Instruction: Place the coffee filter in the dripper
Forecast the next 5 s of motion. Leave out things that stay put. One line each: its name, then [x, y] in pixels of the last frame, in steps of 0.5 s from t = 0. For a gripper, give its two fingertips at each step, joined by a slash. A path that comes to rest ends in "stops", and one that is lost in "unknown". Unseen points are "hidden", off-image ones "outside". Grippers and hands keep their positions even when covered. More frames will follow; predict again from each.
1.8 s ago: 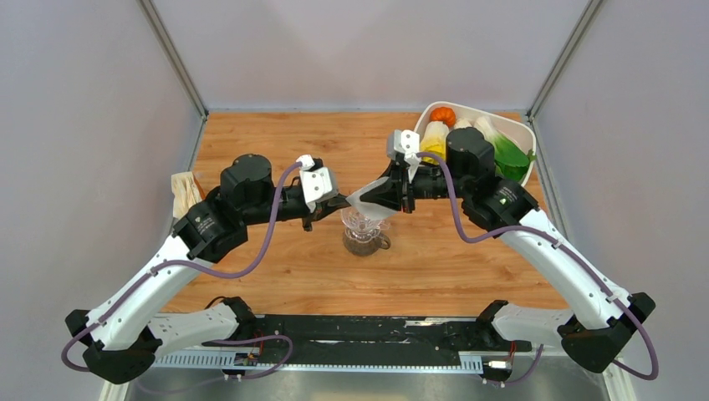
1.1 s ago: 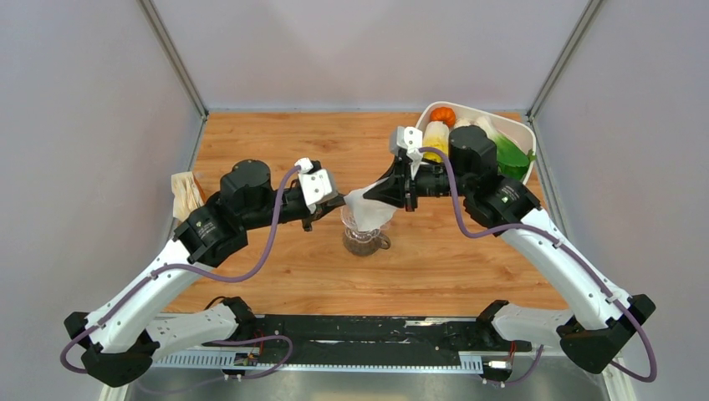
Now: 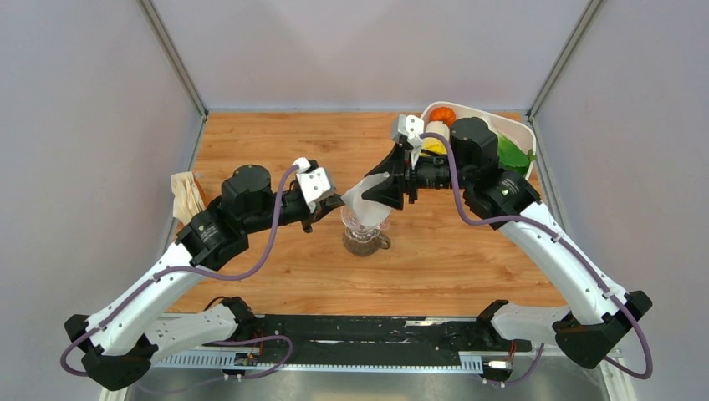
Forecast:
white paper coffee filter: [369, 199] [369, 199] [366, 224] [366, 227] [365, 223] [367, 214] [376, 186] [385, 158] [393, 133] [389, 131] [384, 140]
robot's left gripper: [348, 200]/[348, 200] [350, 197]/[357, 225] [354, 212]/[355, 241] [359, 227]/[359, 230] [356, 214]/[357, 235] [356, 218]/[357, 228] [349, 227]/[349, 227] [315, 172]/[334, 189] [348, 125]/[375, 139] [356, 124]/[382, 137] [365, 129]/[365, 129]
robot's right gripper: [362, 194]/[365, 176] [364, 190]/[364, 190] [363, 209]/[363, 209] [362, 212]/[361, 212] [359, 212]/[359, 212] [362, 209]/[362, 209] [366, 206]/[366, 206] [389, 153]/[390, 153] [401, 133]/[401, 133] [393, 132]/[393, 132] [390, 134]/[397, 134]

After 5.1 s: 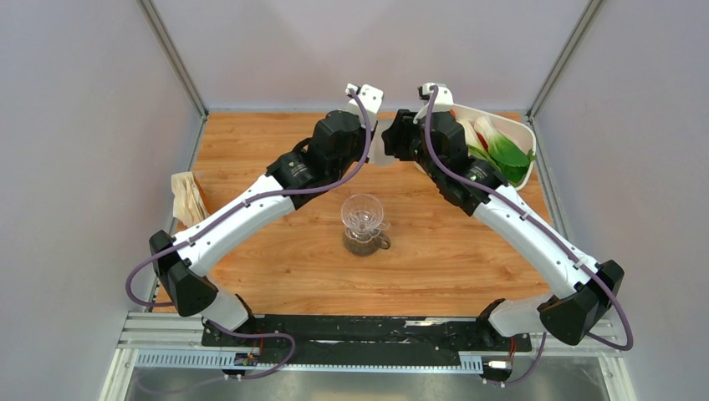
white paper coffee filter: [382, 143] [375, 147] [360, 165] [355, 200] [361, 209] stops
robot's left gripper: [367, 131]/[367, 131] [369, 135]/[369, 135] [346, 141]/[346, 141] [350, 195]/[350, 195] [353, 204]/[357, 207] [331, 177]/[340, 183] [350, 207]/[351, 207] [351, 209]/[351, 209] [352, 216]/[353, 216] [341, 189]/[348, 195] [286, 153]/[298, 156]
robot's right gripper: [384, 134]/[400, 134] [387, 134]/[388, 134] [384, 146]/[413, 127] [395, 175]/[417, 153] [395, 183]/[414, 160] [391, 198]/[397, 184] [375, 211]/[377, 205] [373, 217]/[375, 212] [371, 219]/[373, 215] [361, 193]/[366, 182] [356, 215]/[356, 215]

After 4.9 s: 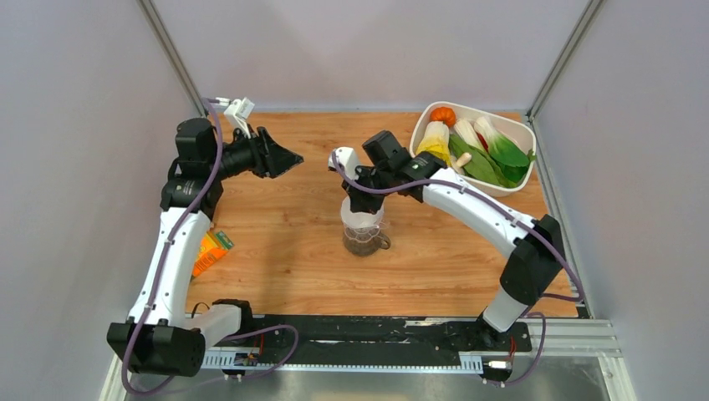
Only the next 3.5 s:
robot's left gripper: [293, 155]/[304, 158] [278, 155]/[290, 156] [278, 157]/[289, 156] [278, 158]/[290, 158] [279, 159]/[290, 158] [279, 159]/[290, 158] [279, 159]/[290, 158] [285, 164]/[295, 164]
robot's right gripper: [353, 209]/[353, 209] [357, 228]/[357, 228] [357, 227]/[357, 227] [357, 224]/[357, 224] [362, 226]/[362, 226] [359, 226]/[359, 226] [357, 219]/[357, 219] [364, 196]/[364, 195]

